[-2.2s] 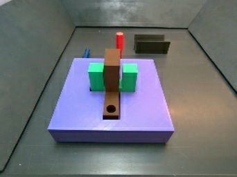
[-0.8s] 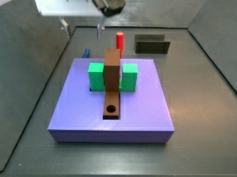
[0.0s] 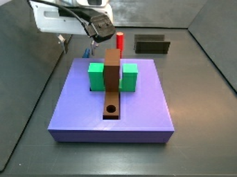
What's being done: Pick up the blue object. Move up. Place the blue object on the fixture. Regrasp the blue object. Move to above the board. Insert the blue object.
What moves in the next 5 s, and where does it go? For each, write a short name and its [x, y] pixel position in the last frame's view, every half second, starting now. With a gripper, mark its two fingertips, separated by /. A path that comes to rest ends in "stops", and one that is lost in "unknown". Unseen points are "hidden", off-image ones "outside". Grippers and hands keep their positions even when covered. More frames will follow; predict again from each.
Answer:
blue peg: [86, 57] [86, 57] [86, 57] [86, 57] [86, 57] [86, 57] [86, 57] [87, 57] [86, 56] [85, 50] [84, 44]
gripper: [92, 54]/[66, 52] [92, 59]/[67, 57] [95, 64]/[70, 63] [97, 65]/[73, 65] [96, 66]/[73, 65] [90, 66]/[79, 65] [91, 65]/[80, 65] [92, 64]/[81, 64] [90, 64]/[80, 63] [89, 50]/[78, 50] [89, 50]/[78, 50]

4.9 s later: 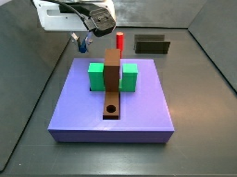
blue peg: [84, 44] [84, 44] [84, 44] [84, 44] [84, 43] [85, 43] [87, 39] [98, 28] [111, 16] [122, 10] [131, 14]
gripper: [89, 50]/[78, 50] [89, 50]/[78, 50] [89, 50]/[78, 50] [89, 49]/[78, 49] [90, 49]/[78, 49] [90, 49]/[78, 48] [91, 44]/[81, 44] [103, 31]/[92, 30] [117, 19]/[105, 19] [127, 12]/[116, 12] [137, 12]/[126, 12]

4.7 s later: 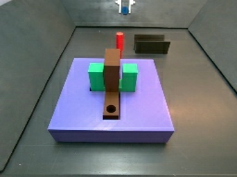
blue peg: [125, 11] [135, 16] [145, 22] [151, 31] [154, 37] stops
gripper: [131, 13]/[119, 13] [141, 13]/[129, 13] [151, 24]/[140, 24] [157, 30]/[146, 31] [161, 36]/[150, 37] [160, 38]/[149, 39] [170, 32]/[145, 34] [183, 19]/[157, 22] [188, 17]/[163, 20] [186, 15]/[162, 18] [181, 14]/[157, 16]

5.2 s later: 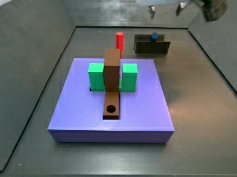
gripper: [176, 14]/[152, 16] [169, 20]/[144, 21] [166, 30]/[142, 31] [163, 36]/[140, 38] [156, 37]/[145, 38] [158, 36]/[148, 37] [160, 34]/[149, 35] [159, 37]/[148, 38] outside outside outside

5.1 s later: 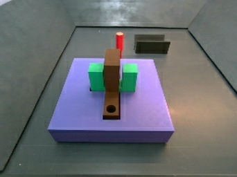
blue peg: hidden hidden hidden [114, 21] [118, 36] [126, 38] [144, 24] [126, 54] [108, 83] [111, 90] [119, 94]
gripper: outside outside outside [123, 1]/outside [127, 28]/[110, 27] [137, 27]/[119, 27] [156, 7]/[135, 8] [144, 32]/[119, 35] [118, 74]/[96, 78] [124, 86]/[101, 91] [132, 87]/[110, 92]

